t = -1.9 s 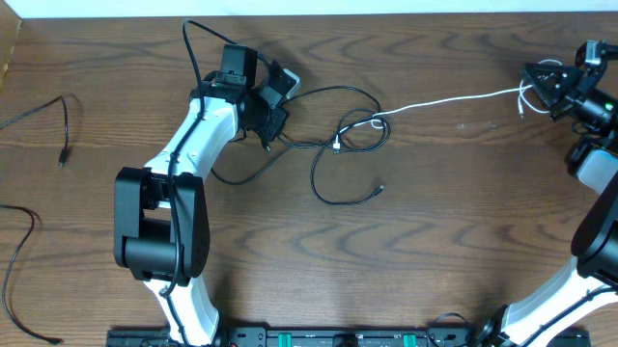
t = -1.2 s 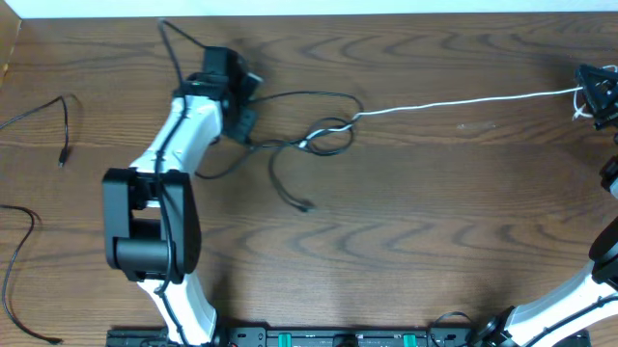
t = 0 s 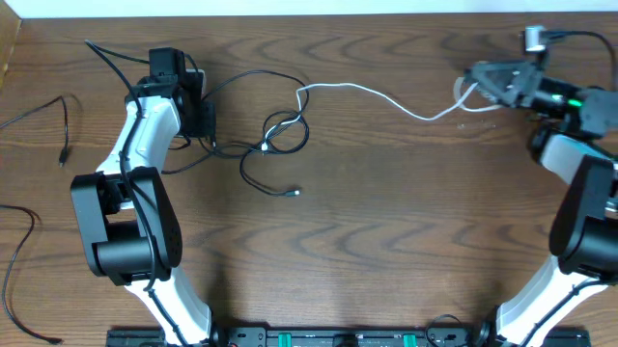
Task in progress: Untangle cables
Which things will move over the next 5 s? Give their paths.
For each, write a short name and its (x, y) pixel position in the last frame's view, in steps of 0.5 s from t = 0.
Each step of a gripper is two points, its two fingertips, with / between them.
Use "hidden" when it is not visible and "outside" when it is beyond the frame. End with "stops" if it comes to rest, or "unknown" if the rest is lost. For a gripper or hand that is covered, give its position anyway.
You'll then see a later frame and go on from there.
white cable: (382, 106) (342, 116) (329, 120) (338, 118) (341, 117) (342, 116) (342, 114) (342, 110) (341, 107) (356, 97) (376, 86)
long coiled black cable: (250, 138) (253, 138) (271, 139) (291, 142) (300, 143) (306, 144) (307, 144) (305, 143) (302, 142) (289, 142) (273, 142)
robot's left gripper: (200, 125)/(201, 125) (211, 123)/(213, 123) (243, 120)/(245, 121) (275, 125)/(277, 126) (299, 134)/(300, 134) (302, 136)/(303, 137) (305, 135)/(306, 136) (317, 138)/(318, 139) (293, 124)/(294, 124) (247, 116)/(249, 117) (241, 123)/(243, 123)
robot's right gripper: (471, 73)/(463, 76) (386, 93)/(384, 104) (311, 120)/(333, 121) (311, 106)/(340, 107) (321, 98)/(346, 99) (321, 101)/(343, 101) (315, 97)/(344, 97) (332, 90)/(335, 90) (330, 97)/(330, 97) (365, 81)/(365, 81) (397, 54)/(397, 54)

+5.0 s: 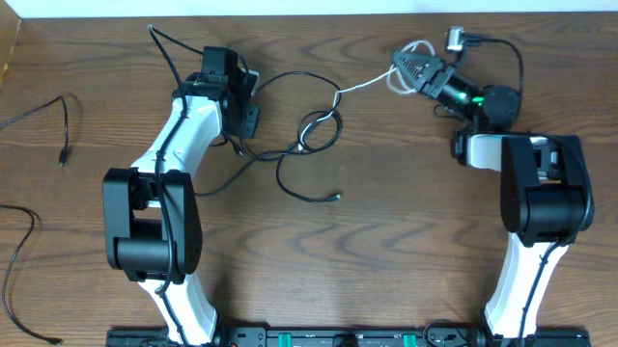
white cable: (376, 86) (375, 64) (367, 59) (363, 69) (351, 85) (324, 105) (303, 121) (304, 120) (308, 118) (317, 114) (320, 114)
long coiled black cable: (273, 142) (249, 138) (227, 141) (206, 149) (195, 153) (201, 149) (206, 146) (207, 145) (222, 144) (253, 144) (262, 146)
robot's left gripper: (241, 123)/(243, 123) (204, 131)/(206, 132) (170, 140)/(171, 140) (135, 151)/(137, 151) (154, 144)/(155, 143) (167, 140)/(169, 140) (167, 140)/(169, 139) (168, 140)/(169, 139) (197, 135)/(199, 135) (229, 139)/(230, 139) (247, 141)/(248, 141)
robot's right gripper: (397, 54)/(397, 54) (449, 13)/(449, 13) (462, 12)/(462, 12) (495, 9)/(495, 9) (448, 35)/(445, 47) (376, 98)/(390, 126) (363, 112)/(387, 126) (352, 133)/(389, 143) (286, 124)/(318, 112) (292, 149)/(307, 127) (301, 137)/(305, 113)

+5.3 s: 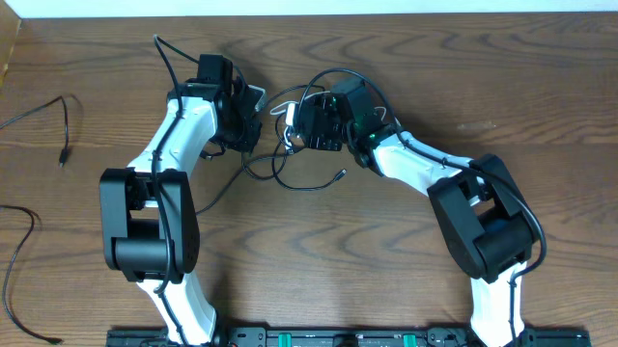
white cable: (323, 114) (326, 114) (329, 114) (330, 114) (330, 114) (329, 118) (343, 140) (356, 163) (351, 159) stops
long coiled black cable: (267, 147) (271, 148) (275, 149) (278, 149) (281, 149) (278, 150) (281, 153) (289, 163) (299, 164) stops
robot's left gripper: (251, 141)/(252, 141) (258, 140)/(259, 140) (267, 141)/(268, 141) (267, 140)/(268, 140) (271, 139)/(272, 140) (273, 138)/(274, 138) (274, 135)/(275, 135) (275, 138)/(276, 139) (275, 147)/(277, 147) stops
robot's right gripper: (301, 130)/(306, 104) (302, 135)/(304, 111) (304, 126)/(304, 122) (309, 127)/(309, 115) (313, 125)/(313, 107) (313, 118)/(313, 118) (334, 130)/(334, 130) (337, 123)/(337, 123) (360, 140)/(366, 122) (348, 150)/(357, 119) (354, 145)/(365, 112)

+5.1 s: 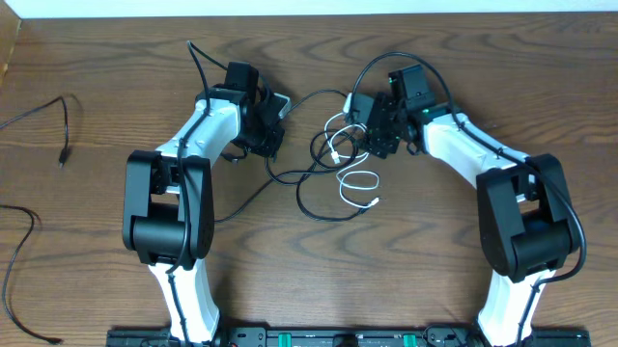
white cable: (351, 159) (351, 159) (358, 159) (399, 124) (435, 121) (450, 129) (530, 121) (562, 135) (539, 129) (514, 114) (495, 115)
long coiled black cable: (300, 161) (300, 161) (301, 163) (308, 156) (312, 148) (308, 149) (282, 146) (250, 143) (230, 145) (170, 151) (122, 164)
robot's left gripper: (275, 147)/(277, 147) (276, 146)/(277, 147) (276, 146)/(277, 147) (277, 146)/(278, 147) (277, 146)/(279, 147) (277, 146)/(278, 147) (244, 141)/(245, 142) (213, 142)/(214, 142) (192, 144)/(194, 144) (138, 169)/(139, 168) (59, 180)/(60, 179)
robot's right gripper: (358, 142)/(370, 110) (357, 142)/(360, 133) (366, 124)/(366, 124) (425, 67)/(425, 67) (466, 87)/(468, 85) (491, 94)/(491, 94) (611, 94)/(611, 94) (608, 97)/(608, 97) (576, 93)/(576, 93) (548, 83)/(548, 83) (526, 80)/(526, 80)

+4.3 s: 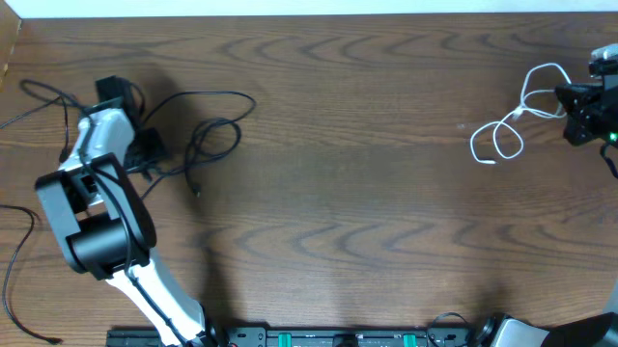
white cable: (521, 114) (503, 115) (484, 115) (477, 113) (407, 106) (377, 115) (361, 129) (350, 140) (343, 152) (332, 155) (318, 146)
long coiled black cable: (189, 147) (141, 159) (94, 171) (79, 181) stops
robot's left gripper: (145, 164)/(147, 164) (99, 168)/(100, 167) (36, 188)/(64, 163) (78, 145)/(118, 121) (190, 95)/(233, 102) (255, 86)/(286, 108) (303, 82)/(310, 125) (324, 88)/(327, 135) (345, 119)/(345, 124) (348, 122)/(347, 124) (337, 114)/(337, 116)
robot's right gripper: (558, 87)/(558, 87) (533, 81)/(533, 81) (515, 79)/(515, 79) (507, 78)/(507, 78) (431, 70)/(431, 70) (384, 83)/(384, 83) (373, 90)/(373, 90) (364, 97)/(364, 97) (348, 107)/(348, 107) (348, 110)/(350, 100) (345, 125)/(359, 73)

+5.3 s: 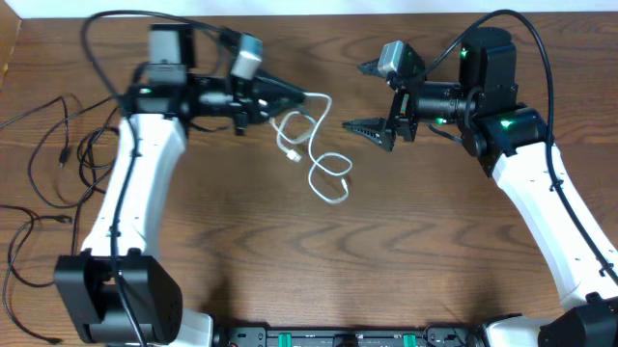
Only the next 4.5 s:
white cable: (312, 145) (193, 111) (152, 152) (154, 159) stops
robot's left gripper: (302, 94)/(303, 95) (175, 68)/(176, 69) (111, 100)/(113, 100) (66, 128)/(110, 111) (71, 110)/(120, 99) (154, 99)/(199, 101) (159, 99)/(204, 102) (157, 99)/(203, 102) (163, 106)/(215, 117) (178, 135)/(235, 159)
robot's right gripper: (346, 123)/(361, 73) (347, 124)/(363, 75) (347, 124)/(364, 75) (347, 124)/(364, 75) (365, 94)/(403, 59) (395, 86)/(443, 65) (398, 102)/(445, 82) stops

